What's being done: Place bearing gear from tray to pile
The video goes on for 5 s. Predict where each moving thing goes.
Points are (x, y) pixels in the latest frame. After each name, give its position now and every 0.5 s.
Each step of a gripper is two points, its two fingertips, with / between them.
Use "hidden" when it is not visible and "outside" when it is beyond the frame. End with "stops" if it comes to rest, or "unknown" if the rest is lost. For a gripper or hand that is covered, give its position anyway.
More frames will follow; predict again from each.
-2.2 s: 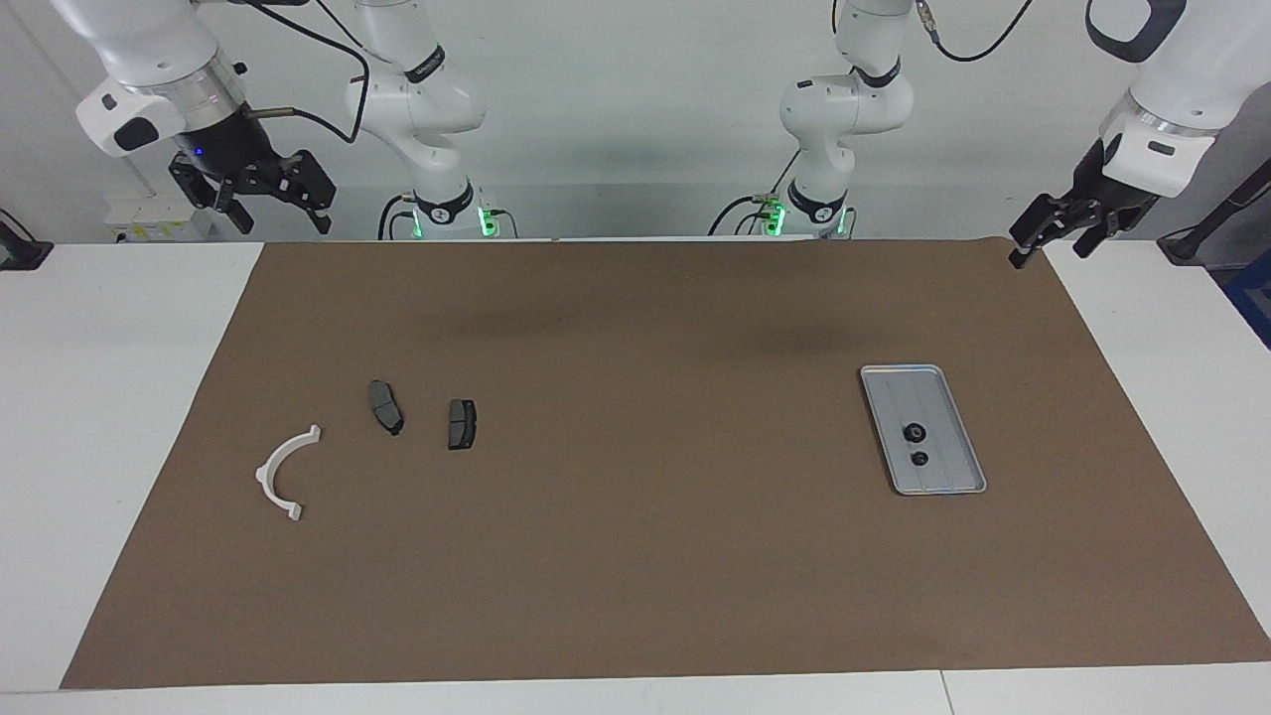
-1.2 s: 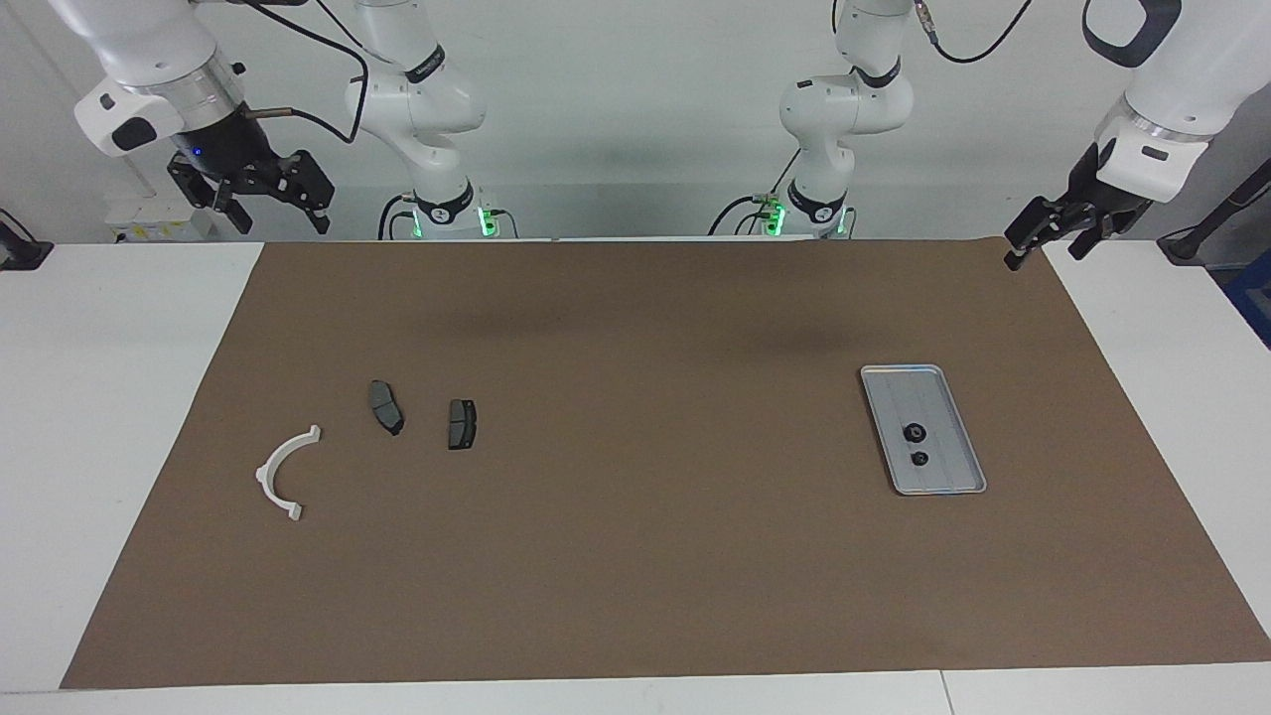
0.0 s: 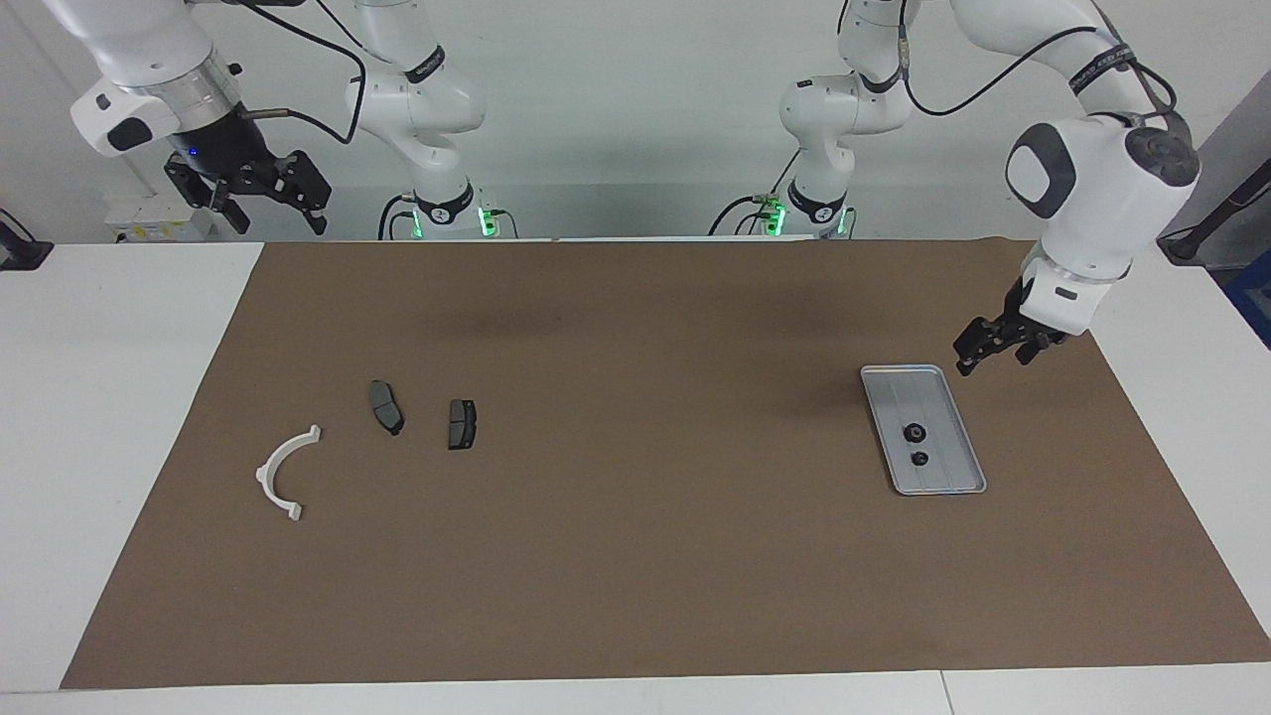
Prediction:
larger black bearing gear: (914, 431) (914, 431) (914, 431) (914, 431) (914, 431) (914, 431) (914, 431) (914, 431) (912, 431) (880, 423) (770, 409)
robot's left gripper: (966, 371)/(1020, 361) (929, 396)/(978, 387) (916, 420)/(953, 415) (907, 430)/(944, 426) (904, 435)/(941, 430) (901, 436)/(938, 432) (898, 437)/(935, 433) (900, 436)/(932, 433) (905, 436)/(924, 434) (893, 426)/(912, 423) (763, 413)/(780, 405)

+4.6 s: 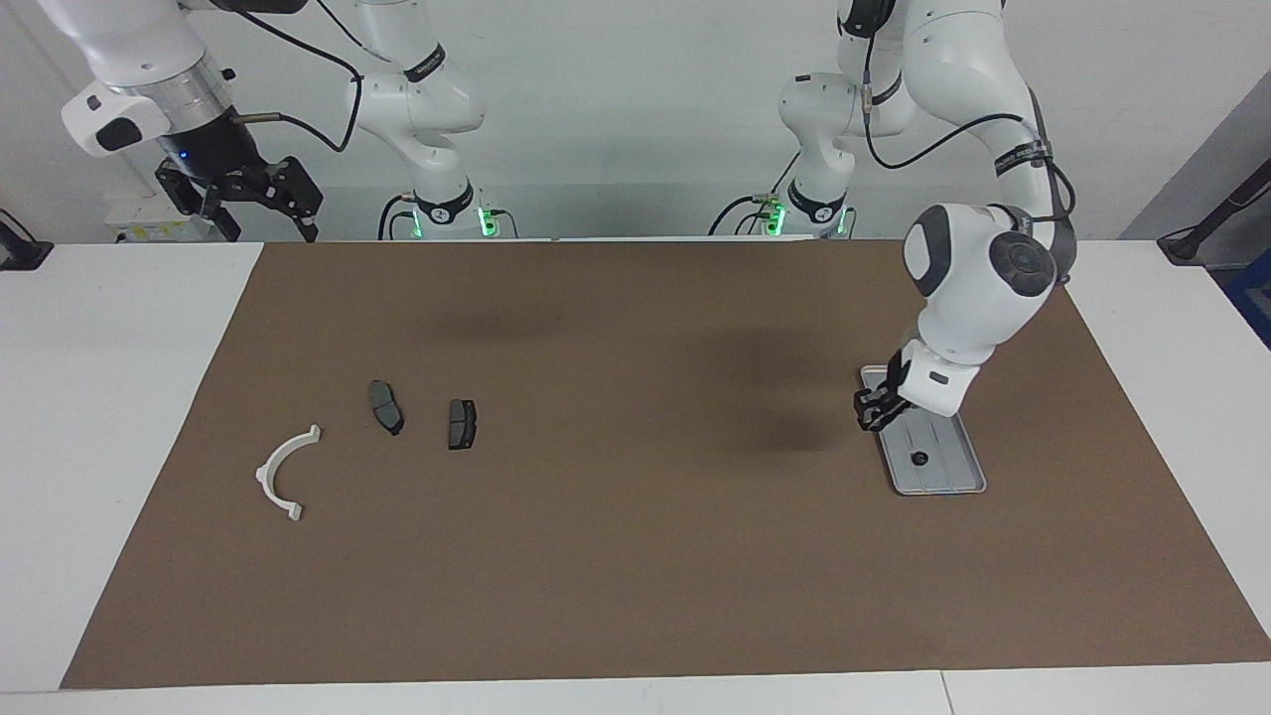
larger black bearing gear: (870, 421) (742, 405) (683, 412) (660, 419) stops
robot's left gripper: (867, 426)/(885, 421) (738, 409)/(755, 400) (673, 415)/(690, 407) (654, 427)/(671, 418) (649, 429)/(665, 420) (649, 429)/(665, 420) (644, 436)/(683, 412) (741, 436)/(786, 407) (869, 444)/(917, 427) (913, 451)/(956, 441) (916, 454)/(954, 447)
robot's right gripper: (237, 236)/(309, 237) (220, 247)/(292, 249) (227, 311)/(299, 312) (243, 369)/(314, 369) (263, 382)/(333, 381) (269, 383)/(339, 381) (268, 383)/(339, 381) (331, 381)/(400, 380) (513, 360)/(578, 360) (582, 374)/(642, 373) (613, 389)/(669, 388)

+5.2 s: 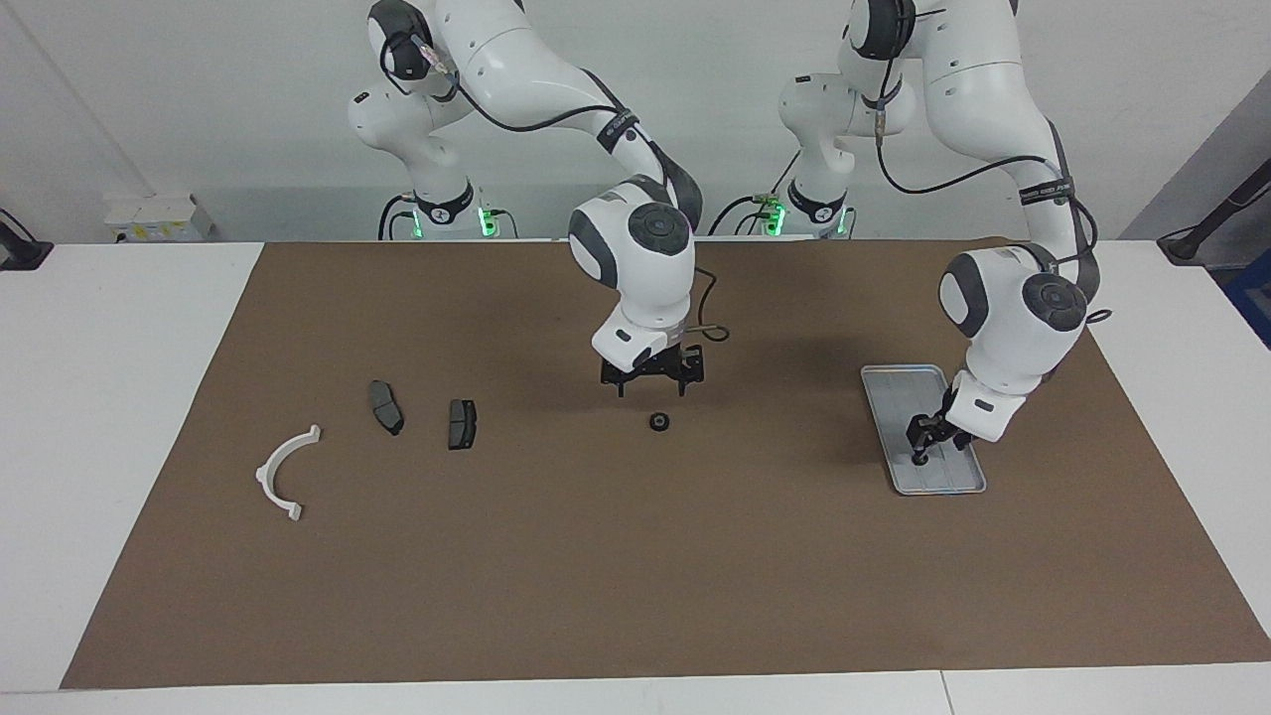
larger black bearing gear: (659, 421) (659, 421) (659, 421) (659, 421) (659, 421) (659, 421) (659, 421) (659, 421) (641, 425) (472, 439) (337, 439)
smaller black bearing gear: (919, 459) (919, 459) (919, 459) (919, 459) (919, 459) (919, 459) (919, 459) (919, 459) (918, 453) (845, 437) (718, 404)
robot's left gripper: (919, 454)/(956, 447) (914, 458)/(945, 451) (908, 457)/(938, 451) (905, 457)/(935, 451) (907, 460)/(933, 455) (906, 461)/(932, 456) (907, 461)/(932, 456) (914, 461)/(926, 459) (914, 456)/(926, 454) (849, 439)/(861, 434) (713, 406)/(725, 400)
robot's right gripper: (624, 394)/(679, 394) (630, 410)/(684, 409) (633, 419)/(687, 417) (629, 423)/(683, 422) (630, 420)/(682, 419) (633, 420)/(686, 418) (636, 421)/(682, 420) (649, 424)/(668, 423) (636, 428)/(657, 428) (470, 442)/(495, 440) (315, 439)/(340, 436)

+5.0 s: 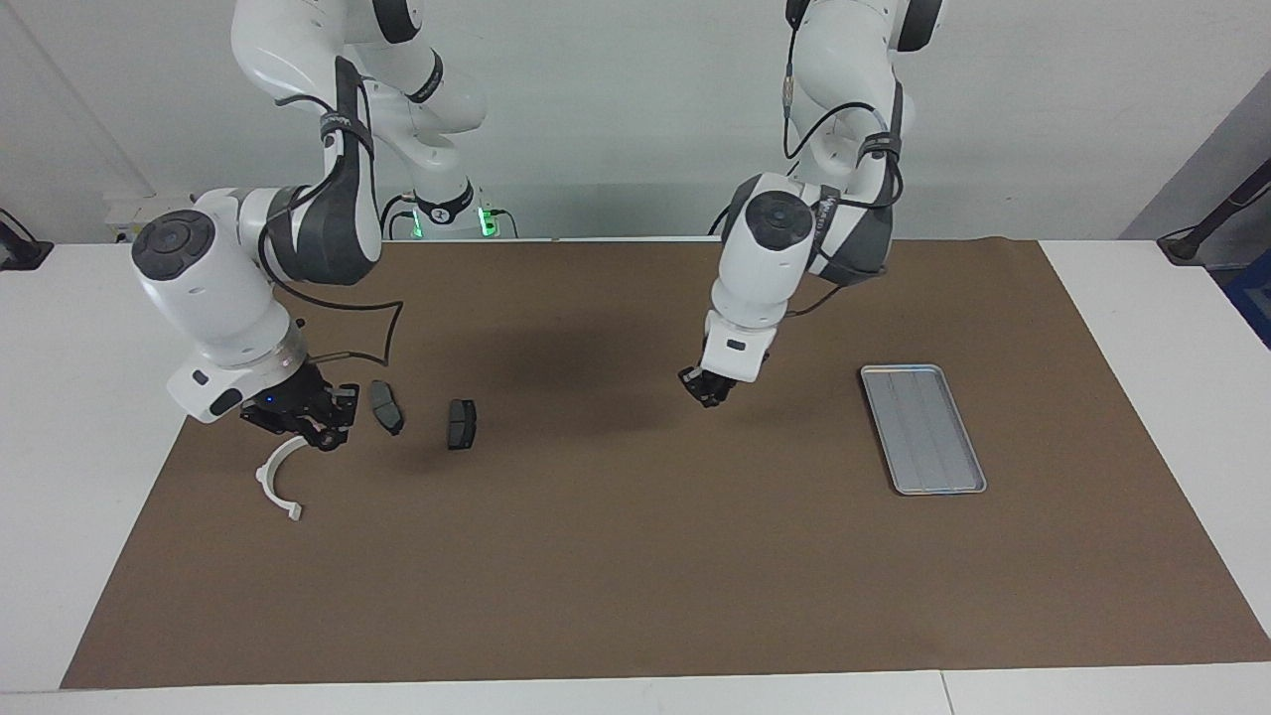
larger black bearing gear: (328, 439) (342, 447) (347, 457) (351, 467) (354, 471) stops
smaller black bearing gear: (709, 401) (647, 413) (632, 430) stops
robot's left gripper: (704, 403)/(716, 398) (638, 420)/(650, 414) (625, 432)/(637, 426) (624, 438)/(636, 432) (625, 439)/(637, 433) (624, 440)/(640, 432) (624, 448)/(670, 423) (776, 412)/(821, 382) (928, 357)/(975, 334) (991, 298)/(1039, 281) (986, 282)/(1035, 269)
robot's right gripper: (317, 440)/(342, 438) (337, 447)/(360, 444) (336, 457)/(358, 455) (341, 471)/(363, 469) (343, 472)/(364, 470) (345, 472)/(366, 470) (348, 474)/(369, 472) (334, 467)/(377, 462) (356, 435)/(408, 430) (489, 396)/(540, 395) (583, 372)/(628, 374)

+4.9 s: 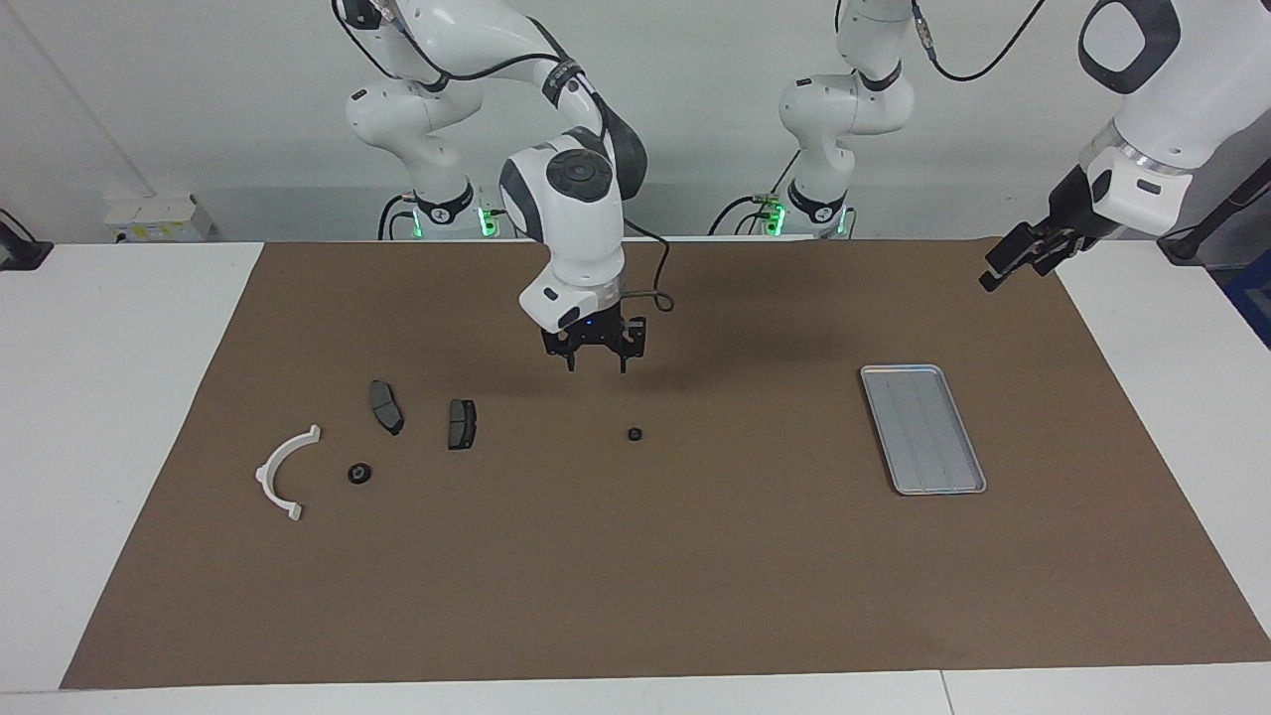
smaller black bearing gear: (635, 433) (635, 433) (635, 433) (635, 433) (632, 433) (628, 435) (604, 445) (469, 468) (382, 477) (383, 474) (395, 471)
robot's right gripper: (574, 368)/(622, 370) (597, 401)/(641, 403) (609, 414)/(652, 416) (610, 428)/(648, 430) (614, 431)/(645, 433) (623, 433)/(636, 434) (602, 441)/(616, 442) (462, 468)/(478, 468) (360, 476)/(377, 474) (377, 471)/(392, 469) (388, 471)/(402, 468)

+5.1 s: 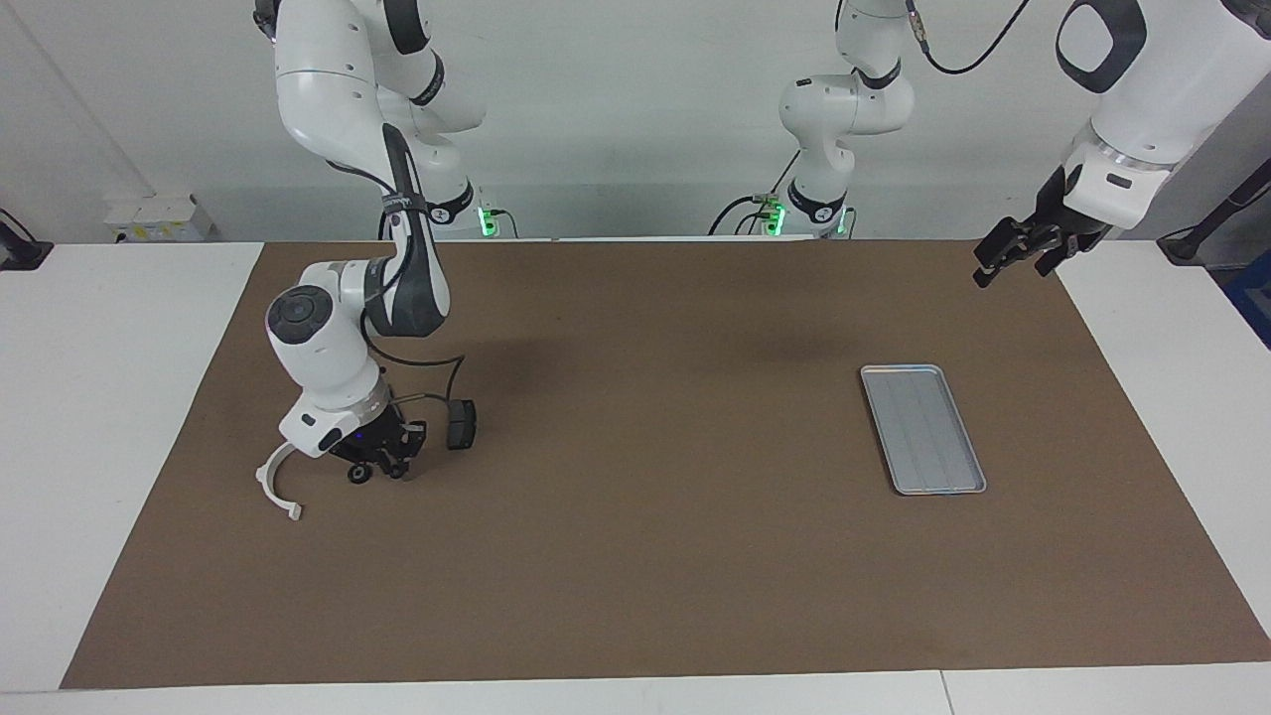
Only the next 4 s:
robot's right gripper: (389, 470)/(404, 468) (394, 464)/(408, 462) (387, 461)/(427, 455) (361, 424)/(425, 417) (273, 351)/(347, 345) (225, 292)/(302, 288) (236, 285)/(311, 280) (244, 274)/(317, 270) (245, 272)/(317, 267)

